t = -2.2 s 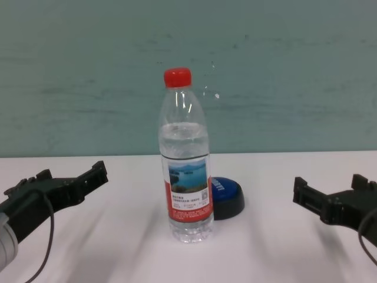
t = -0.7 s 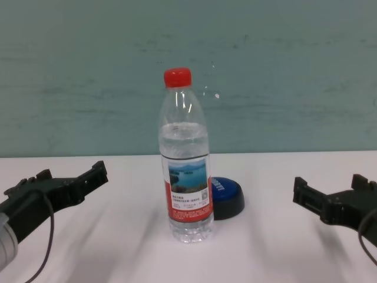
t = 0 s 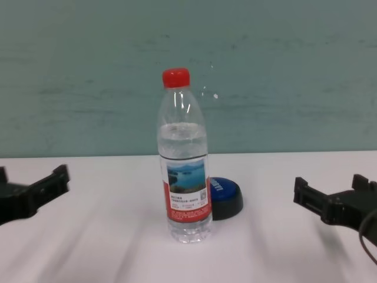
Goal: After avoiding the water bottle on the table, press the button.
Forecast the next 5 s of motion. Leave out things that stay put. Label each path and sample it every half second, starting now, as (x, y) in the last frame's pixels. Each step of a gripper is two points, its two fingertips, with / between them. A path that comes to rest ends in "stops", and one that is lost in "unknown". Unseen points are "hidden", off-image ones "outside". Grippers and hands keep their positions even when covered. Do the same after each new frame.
robot's left gripper: outside/(47, 169) (3, 154)/(63, 176) (65, 154)/(118, 178) (101, 156)/(150, 181) (103, 159)/(152, 184) (97, 159)/(147, 184) (65, 157)/(115, 183) (25, 152)/(72, 179) outside/(38, 156) (11, 110)/(53, 133) (54, 106)/(92, 127)

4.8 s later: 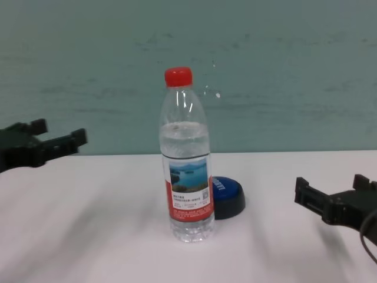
robot's left gripper: (36, 105)/(76, 127) (79, 107)/(115, 129) (109, 113)/(143, 135) (113, 116)/(147, 138) (103, 116)/(138, 139) (83, 119)/(118, 145) (78, 137)/(115, 168) (73, 149)/(117, 180) (66, 152)/(117, 177) (82, 163)/(136, 183) (97, 183)/(150, 208)

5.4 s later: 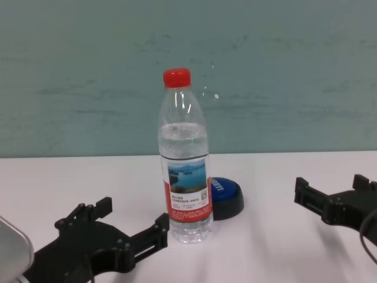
robot's left gripper: (96, 183)/(148, 212) (89, 172)/(140, 202) (84, 169)/(136, 197) stops
robot's right gripper: (299, 174)/(353, 173) (299, 174)/(353, 173) (299, 174)/(353, 173) (298, 174)/(353, 173) (299, 165)/(353, 168) (296, 135)/(349, 140) (277, 126)/(331, 124) (261, 149)/(315, 137) (269, 181)/(319, 162) (278, 212)/(327, 186) (283, 218)/(330, 189)

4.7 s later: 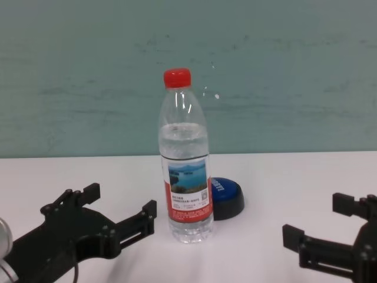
robot's right gripper: (279, 218)/(328, 191) (288, 212)/(335, 184) (312, 196)/(357, 169) (345, 179)/outside (369, 170)/outside (366, 185)/outside (360, 191)/outside (340, 177)/outside (308, 155)/(347, 136) (297, 142)/(335, 125) (288, 138)/(325, 123)

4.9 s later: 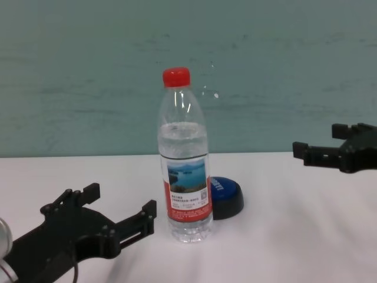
robot's right gripper: (291, 139)/(328, 123) (273, 137)/(309, 123) (254, 136)/(288, 121) (240, 135)/(273, 121) (231, 140)/(264, 126) (224, 145)/(256, 131) (217, 155)/(249, 140) (215, 170)/(247, 155) (216, 172)/(248, 157) (218, 148)/(251, 133) (226, 134)/(259, 120)

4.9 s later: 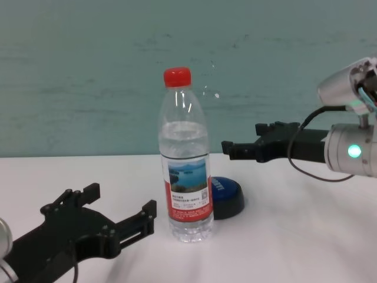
robot's right gripper: (223, 136)/(256, 121) (244, 124)/(278, 110) (276, 113)/(313, 98) (312, 112)/(351, 97) (334, 129)/(376, 116) (327, 157)/(368, 144) (313, 175)/(353, 161) (309, 193)/(349, 178) (310, 199)/(351, 184) (314, 188)/(355, 174) (314, 183)/(355, 169)

